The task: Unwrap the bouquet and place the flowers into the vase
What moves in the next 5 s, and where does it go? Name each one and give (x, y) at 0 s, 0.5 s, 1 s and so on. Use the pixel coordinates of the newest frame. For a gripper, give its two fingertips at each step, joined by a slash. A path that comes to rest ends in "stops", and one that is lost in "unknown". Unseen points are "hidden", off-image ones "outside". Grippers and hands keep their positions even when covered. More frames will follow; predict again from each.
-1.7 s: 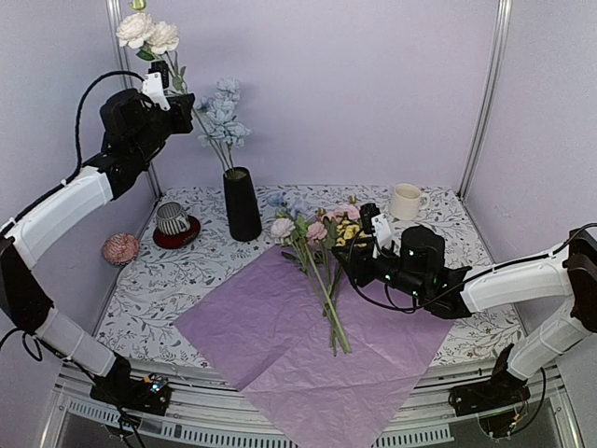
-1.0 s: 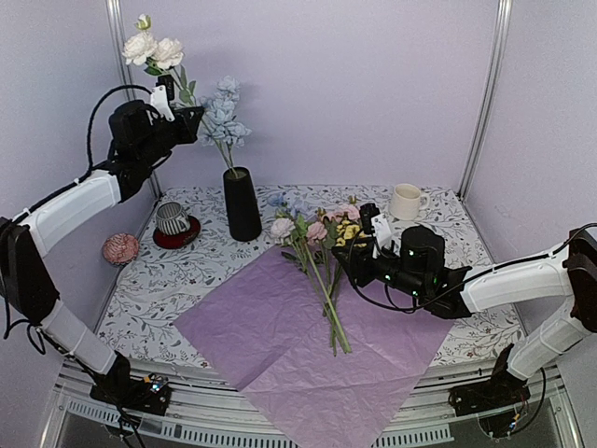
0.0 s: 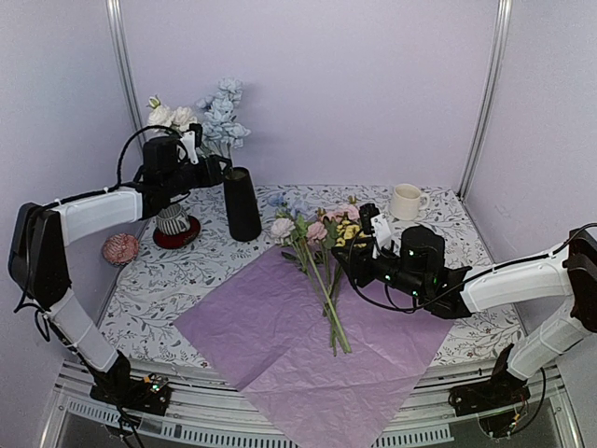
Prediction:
blue poppy stem: (309, 257) (309, 257) (309, 257) (309, 257) (309, 257) (309, 257) (309, 257) (305, 258) (314, 235) (323, 204) (312, 185)
robot's left gripper: (214, 165)/(231, 163) (212, 204)/(239, 204) (210, 224)/(239, 236) (206, 217)/(236, 228) (210, 217)/(238, 230) (214, 220)/(242, 233) (216, 219)/(244, 233) (218, 220)/(245, 234) (221, 219)/(249, 234) (238, 220)/(263, 234) (285, 210)/(305, 218)
robot's right gripper: (333, 249)/(346, 242) (332, 250)/(345, 243) (333, 239)/(357, 234) (319, 251)/(339, 244) (311, 264)/(322, 260) (311, 274)/(318, 271) (314, 276)/(321, 274) (317, 278)/(319, 277) (328, 267)/(329, 266) (342, 247)/(344, 246) (339, 240)/(340, 239)

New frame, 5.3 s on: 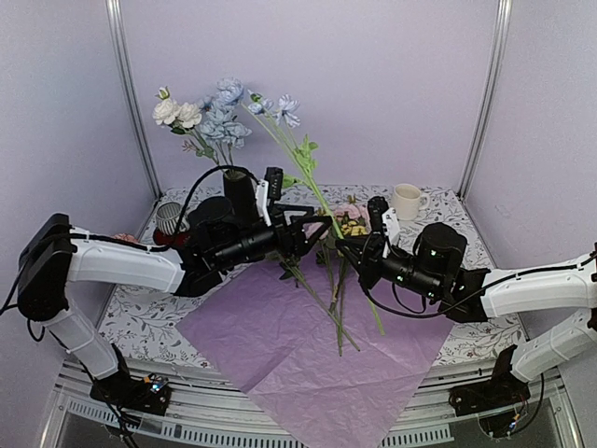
blue poppy stem: (304, 175) (300, 171) (275, 152) (225, 114) (201, 70) (205, 55) (198, 47) (203, 59) (230, 107) (230, 126) (215, 135)
robot's left gripper: (313, 210)/(330, 220) (321, 202)/(329, 205) (305, 188)/(305, 188) (254, 158)/(255, 158) (215, 97)/(217, 97) (223, 90)/(224, 90) (217, 79)/(219, 79) (213, 82)/(214, 83) (237, 141)/(252, 143) (223, 171)/(252, 173) (231, 202)/(259, 211)
robot's right gripper: (336, 243)/(338, 242) (334, 246)/(335, 244) (327, 251)/(342, 238) (325, 254)/(343, 240) (322, 255)/(340, 242) (322, 255)/(340, 242) (319, 255)/(337, 242) (318, 257)/(336, 243) (318, 259)/(336, 245) (314, 259)/(332, 245) (309, 262)/(327, 248)

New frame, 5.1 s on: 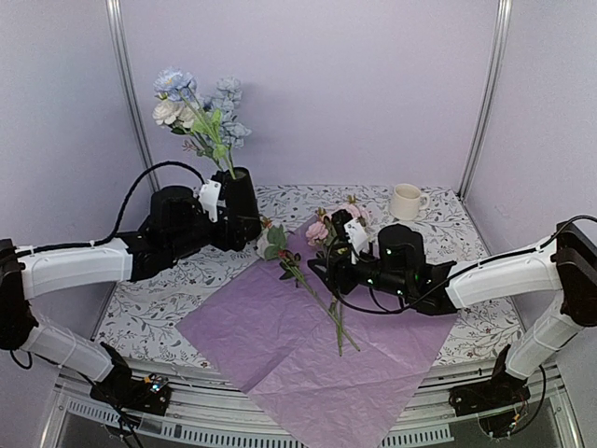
pale pink peony stem: (298, 273) (298, 273) (298, 273) (298, 273) (299, 273) (302, 257) (299, 218) (292, 236) (288, 266) (290, 304) (290, 304)
robot's left gripper: (228, 211)/(256, 222) (226, 234)/(252, 247) (229, 233)/(254, 245) (228, 230)/(253, 242) (230, 232)/(254, 244) (232, 231)/(256, 243) (232, 230)/(257, 243) (240, 227)/(262, 242) (264, 240)/(274, 258) (257, 234)/(268, 254) (240, 225)/(258, 242)
robot's right gripper: (308, 264)/(327, 250) (300, 267)/(318, 255) (293, 271)/(309, 263) (304, 292)/(316, 286) (306, 293)/(308, 292) (314, 282)/(315, 281) (310, 255)/(312, 255) (308, 228)/(310, 227) (300, 264)/(303, 260) (296, 267)/(300, 262) (305, 291)/(312, 282)

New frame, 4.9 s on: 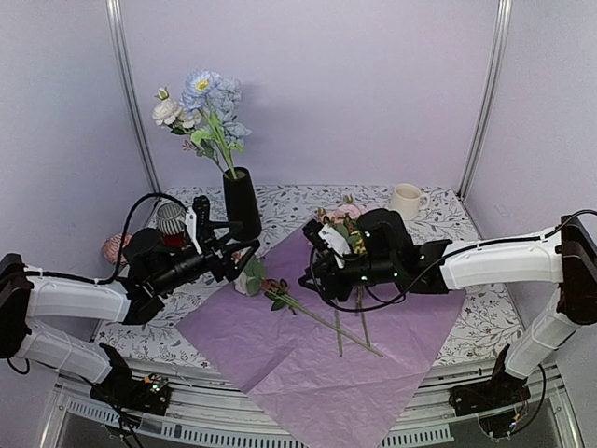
pale pink peony stem: (290, 304) (290, 304) (291, 301) (293, 292) (294, 190) (302, 171) (287, 186) (271, 203) (256, 210) (242, 200) (227, 188)
robot's left gripper: (242, 225)/(259, 243) (240, 227)/(258, 244) (240, 229)/(259, 246) (241, 230)/(259, 247) (238, 225)/(256, 243) (243, 232)/(261, 250) (257, 242)/(271, 261) (267, 246)/(271, 265) (280, 257)/(281, 265) (276, 253)/(276, 255) (251, 235)/(252, 237)
robot's right gripper: (300, 283)/(306, 274) (319, 312)/(328, 302) (319, 325)/(327, 316) (318, 318)/(319, 317) (315, 251)/(317, 250) (310, 246)/(311, 245) (289, 272)/(290, 271) (281, 284)/(281, 283) (275, 290)/(276, 289) (284, 290)/(290, 275) (311, 270)/(322, 257)

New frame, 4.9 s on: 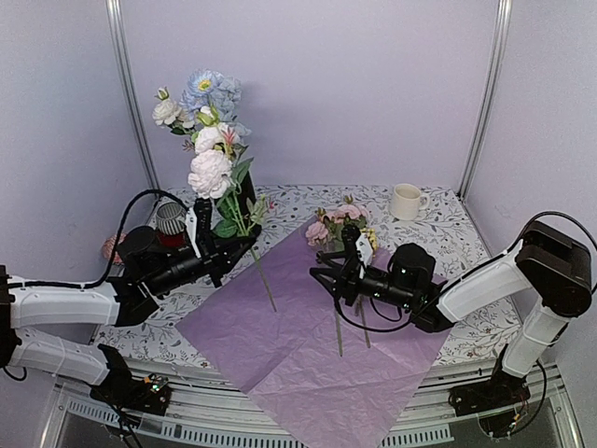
blue poppy stem: (217, 133) (217, 133) (221, 131) (220, 132) (219, 133) (219, 133) (218, 133) (219, 133) (230, 128) (236, 126) (231, 128)
pale pink peony stem: (230, 191) (198, 162) (171, 95) (166, 103) (164, 108) (174, 95) (182, 82) (180, 72) (198, 92) (215, 119) (217, 131)
robot's left gripper: (253, 236)/(254, 238) (221, 203)/(223, 204) (195, 127)/(197, 127) (206, 117)/(208, 117) (177, 142)/(179, 142) (173, 108)/(174, 108) (198, 107)/(200, 107) (196, 93)/(198, 93) (208, 108)/(209, 108) (229, 152)/(230, 152) (226, 166)/(240, 166)

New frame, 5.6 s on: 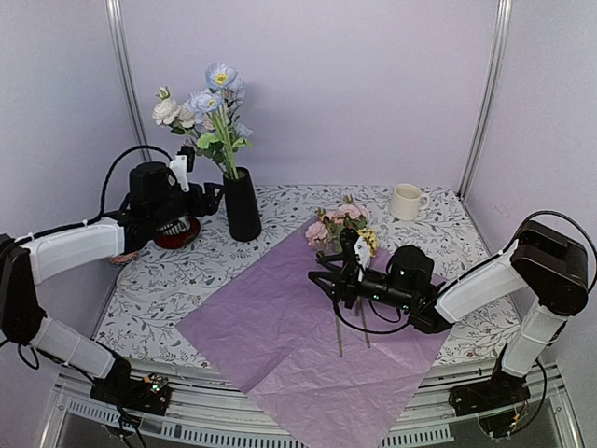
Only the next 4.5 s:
pink rose stem: (327, 269) (327, 269) (327, 269) (327, 269) (327, 269) (327, 269) (327, 269) (327, 269) (327, 241) (327, 207)
robot's left gripper: (199, 188)/(224, 189) (181, 216)/(208, 216) (218, 247)/(244, 255) (238, 239)/(264, 252) (235, 235)/(262, 247) (233, 229)/(263, 235) (236, 232)/(264, 242) (239, 232)/(266, 243) stops
robot's right gripper: (309, 275)/(319, 261) (310, 264)/(327, 251) (319, 252)/(350, 242) (330, 238)/(364, 232) (350, 261)/(377, 260) (348, 266)/(363, 267) (334, 293)/(348, 293) (326, 302)/(341, 302) (335, 302)/(336, 302) (338, 245)/(339, 245)

